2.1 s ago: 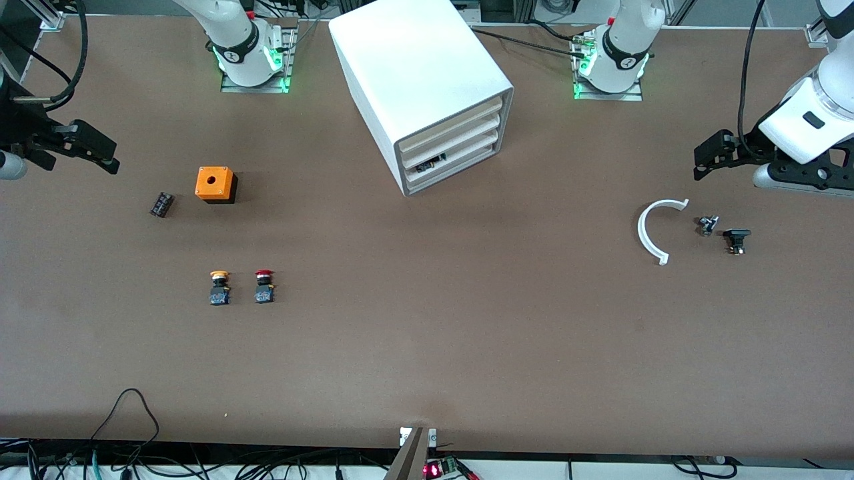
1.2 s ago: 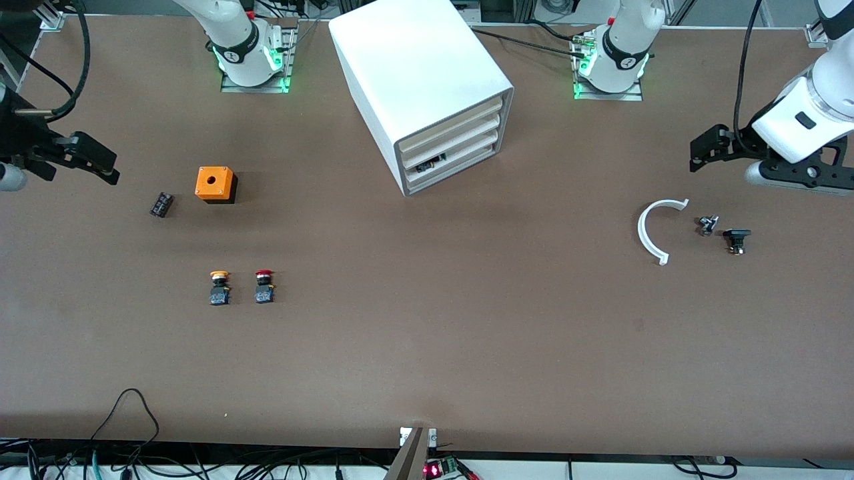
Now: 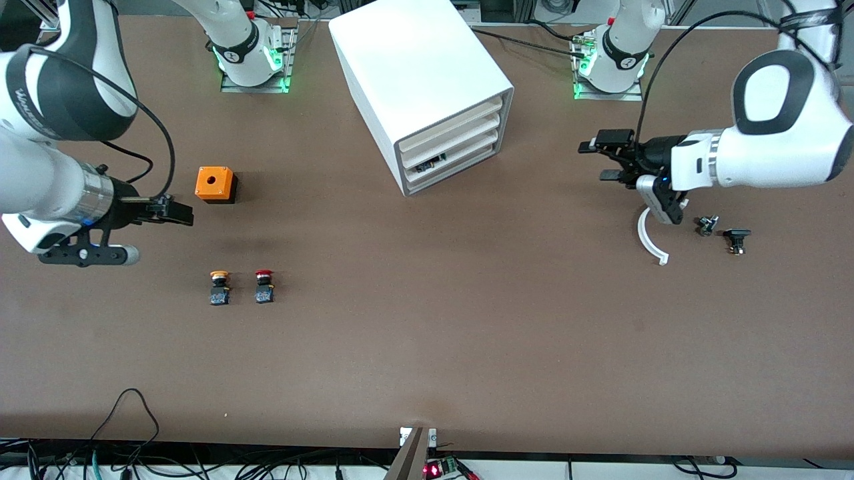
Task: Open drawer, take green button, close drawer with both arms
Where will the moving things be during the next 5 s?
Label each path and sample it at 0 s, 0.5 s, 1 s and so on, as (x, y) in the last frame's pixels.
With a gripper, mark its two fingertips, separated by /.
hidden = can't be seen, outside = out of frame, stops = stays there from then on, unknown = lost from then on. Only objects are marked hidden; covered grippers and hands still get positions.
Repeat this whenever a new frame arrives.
green push button: (430, 164) (430, 164) (430, 164) (430, 164) (430, 164) (436, 173) (455, 197) (478, 229) stops
white drawer: (426, 125) (426, 125) (426, 125) (426, 125) (426, 125) (432, 133) (449, 153) (471, 184) stops
robot's left gripper: (580, 148)/(600, 174) (535, 163)/(545, 187) (496, 158)/(502, 180) (481, 150)/(485, 165) (470, 142)/(472, 154) (470, 146)/(470, 149) (492, 176)/(493, 178) (518, 208)/(519, 210) (531, 214)/(536, 224) (560, 210)/(576, 229) (599, 202)/(631, 218)
robot's right gripper: (142, 220)/(189, 221) (173, 226)/(217, 225) (205, 217)/(248, 223) (252, 206)/(291, 226) (309, 196)/(340, 228) (349, 195)/(373, 231) (384, 204)/(405, 241) (432, 201)/(451, 235) (452, 205)/(470, 237) (463, 213)/(482, 242) (465, 216)/(484, 243)

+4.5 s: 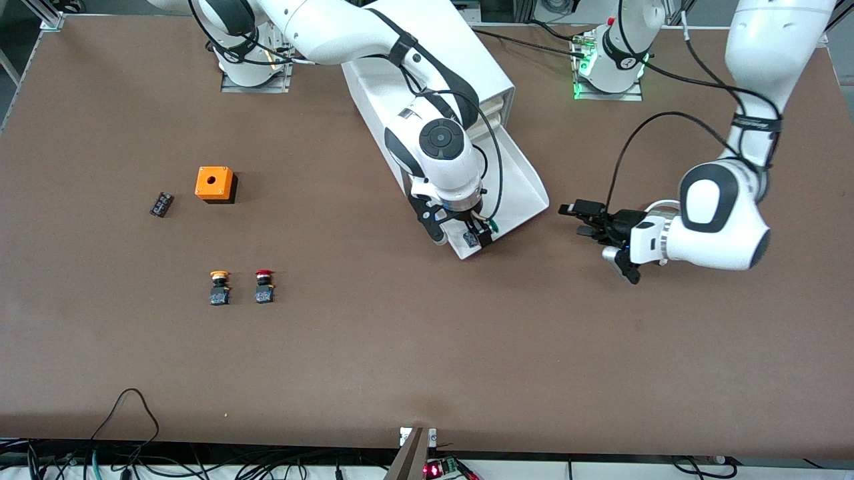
green push button: (480, 232) (478, 231) (475, 231) (469, 230) (453, 231) (389, 265) (334, 274) (309, 283) stops
white drawer: (474, 187) (474, 187) (474, 187) (474, 187) (474, 187) (474, 187) (473, 186) (468, 180) (445, 150) (426, 125) (426, 125)
robot's left gripper: (560, 210)/(576, 229) (599, 202)/(631, 218) (625, 199)/(670, 211) (629, 220)/(675, 229) (604, 243)/(649, 237) (549, 260)/(585, 246) (515, 253)/(544, 237) (496, 236)/(525, 221) (468, 207)/(499, 195) (445, 176)/(476, 164) (442, 170)/(472, 159)
robot's right gripper: (463, 213)/(482, 242) (465, 216)/(484, 243) (471, 225)/(480, 237) (470, 221)/(479, 234) (449, 227)/(462, 239) (380, 260)/(397, 268) (314, 273)/(332, 274) (300, 284)/(316, 283) (296, 286)/(312, 284) (294, 281)/(312, 279) (262, 290)/(299, 288)

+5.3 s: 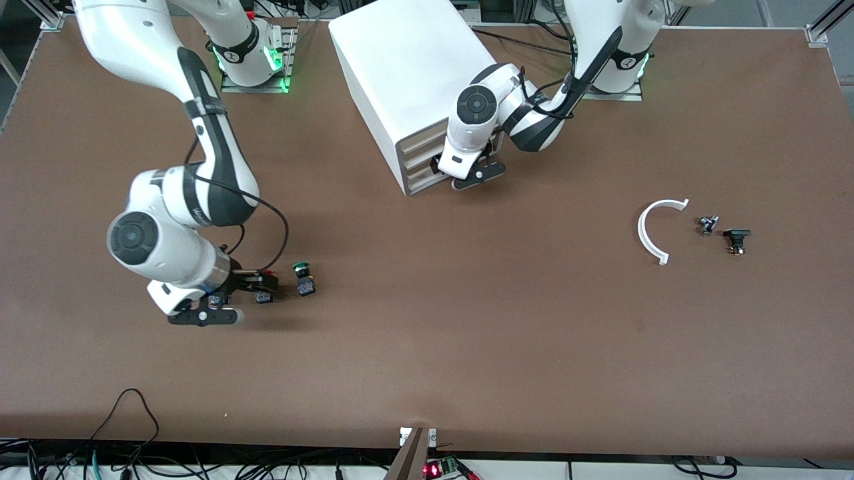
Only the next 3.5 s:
robot's left gripper: (442, 170)/(473, 158) (462, 183)/(495, 172) (522, 199)/(564, 195) (606, 203)/(656, 209) (685, 186)/(737, 197) (697, 172)/(750, 182) (696, 168)/(748, 176) (696, 167)/(748, 175)
robot's right gripper: (229, 290)/(269, 290) (177, 259)/(219, 261) (129, 211)/(174, 212) (106, 188)/(155, 189) (95, 160)/(147, 160) (84, 156)/(138, 157) (87, 187)/(143, 186) (84, 165)/(140, 169)

